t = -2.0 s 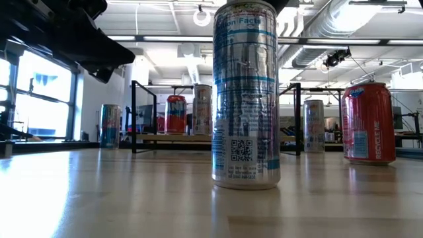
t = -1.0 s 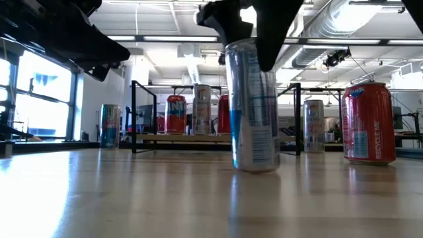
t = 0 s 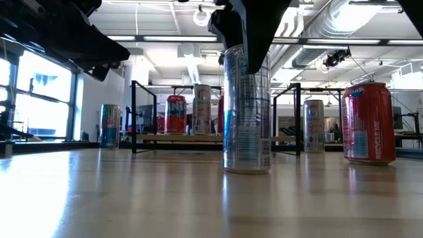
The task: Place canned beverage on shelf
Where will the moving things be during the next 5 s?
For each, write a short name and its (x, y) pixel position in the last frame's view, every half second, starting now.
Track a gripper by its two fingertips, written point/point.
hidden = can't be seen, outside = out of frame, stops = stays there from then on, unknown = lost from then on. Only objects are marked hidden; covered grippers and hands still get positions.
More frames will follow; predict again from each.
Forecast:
blue and silver Red Bull can: (247, 109) (250, 108) (248, 108) (247, 108) (247, 108) (247, 108) (247, 108) (251, 109) (255, 109) stops
robot's right gripper: (254, 71)/(239, 78) (254, 67)/(241, 75) (251, 69)/(237, 74) (249, 68)/(238, 74) (240, 69)/(240, 73) (204, 33)/(216, 43) (232, 11)/(263, 31) (226, 45)/(260, 60) (236, 75)/(267, 86) (245, 72)/(260, 83) (264, 67)/(253, 83)

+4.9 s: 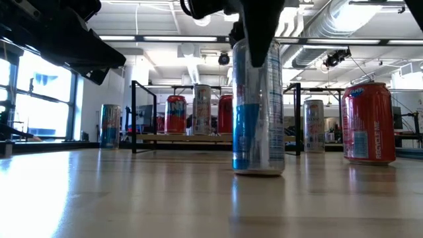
blue and silver Red Bull can: (258, 106) (256, 108) (256, 108) (256, 108) (256, 108) (249, 110) (243, 111) (237, 112) stops
robot's left gripper: (123, 60)/(123, 60) (123, 60)/(123, 60) (123, 60)/(123, 60) (123, 61)/(123, 61) (122, 64)/(122, 64) (118, 63)/(118, 62) (118, 62)/(118, 62) (115, 61)/(115, 61) (131, 66)/(131, 66) (152, 73)/(152, 73) (153, 75)/(153, 75)
robot's right gripper: (259, 66)/(255, 82) (258, 68)/(252, 85) (244, 69)/(253, 86) (241, 17)/(256, 37) (309, 29)/(308, 31) (274, 74)/(274, 74) (262, 62)/(262, 62) (266, 49)/(266, 49) (276, 123)/(276, 123) (224, 137)/(224, 137) (263, 135)/(263, 135)

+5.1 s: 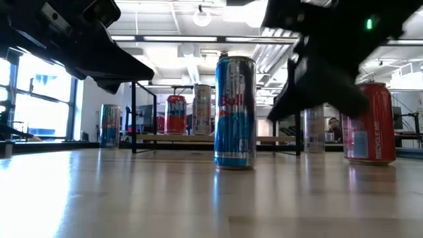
blue and silver Red Bull can: (235, 113) (235, 113) (235, 113) (235, 113) (235, 113) (242, 98) (250, 79) (257, 68) (256, 80) (250, 82) (248, 86)
robot's left gripper: (153, 75)/(153, 75) (153, 75)/(153, 75) (153, 76)/(153, 76) (152, 77)/(152, 77) (152, 77)/(152, 77) (152, 75)/(152, 75) (154, 76)/(154, 76) (172, 63)/(172, 63) (184, 65)/(184, 65) (194, 77)/(194, 77) (194, 80)/(194, 80)
robot's right gripper: (271, 117)/(271, 117) (270, 49)/(271, 50) (242, 39)/(259, 64) (223, 63)/(244, 77) (216, 68)/(236, 79) (223, 54)/(233, 63) (253, 19)/(251, 25) (250, 45)/(248, 47) (257, 65)/(255, 66) (251, 64)/(249, 66) (243, 68)/(241, 70)

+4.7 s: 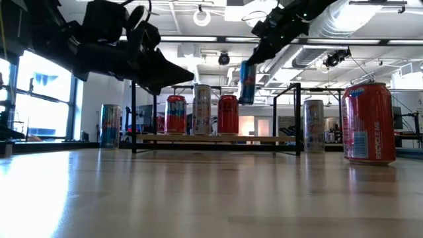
blue and silver Red Bull can: (247, 83) (249, 89) (250, 95) (252, 101) (254, 109) (253, 113) stops
robot's right gripper: (246, 64)/(244, 66) (243, 73)/(240, 74) (249, 79)/(246, 81) (249, 84)/(245, 86) (250, 91)/(246, 94) (249, 95)/(244, 99) (249, 96)/(245, 99) (251, 98)/(247, 102) (250, 98)/(246, 103) (249, 94)/(245, 98) (247, 85)/(244, 88)

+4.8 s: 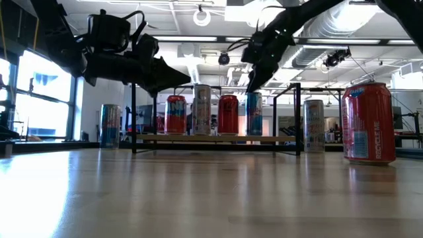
robot's left gripper: (191, 81)/(191, 81) (190, 81)/(190, 81) (185, 64)/(185, 64) (173, 65)/(173, 65) (166, 80)/(166, 80) (167, 73)/(167, 73) (164, 57)/(164, 57) (161, 55)/(161, 55) (161, 55)/(161, 55) (160, 62)/(160, 62) (160, 62)/(160, 62)
robot's right gripper: (249, 92)/(246, 95) (242, 75)/(240, 77) (214, 65)/(214, 65) (196, 68)/(196, 68) (220, 79)/(220, 79) (209, 61)/(209, 61) (230, 53)/(230, 53) (293, 5)/(293, 9) (347, 57)/(335, 57) (364, 78)/(347, 78) (387, 101)/(361, 97)

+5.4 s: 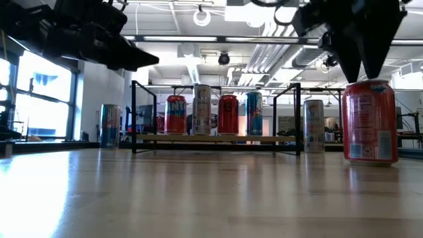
red Fanta can: (370, 123) (370, 123) (370, 123) (356, 123) (335, 123) (331, 123) (323, 123) (314, 123) (306, 123) (297, 123) (281, 123)
robot's right gripper: (371, 79)/(354, 84) (357, 64)/(351, 69) (405, 80)/(383, 81) (413, 108)/(412, 107) (358, 102)/(358, 102) (402, 124)/(402, 124) (346, 106)/(346, 106) (349, 124)/(349, 124) (308, 87)/(308, 87) (347, 104)/(347, 104) (290, 99)/(290, 99)

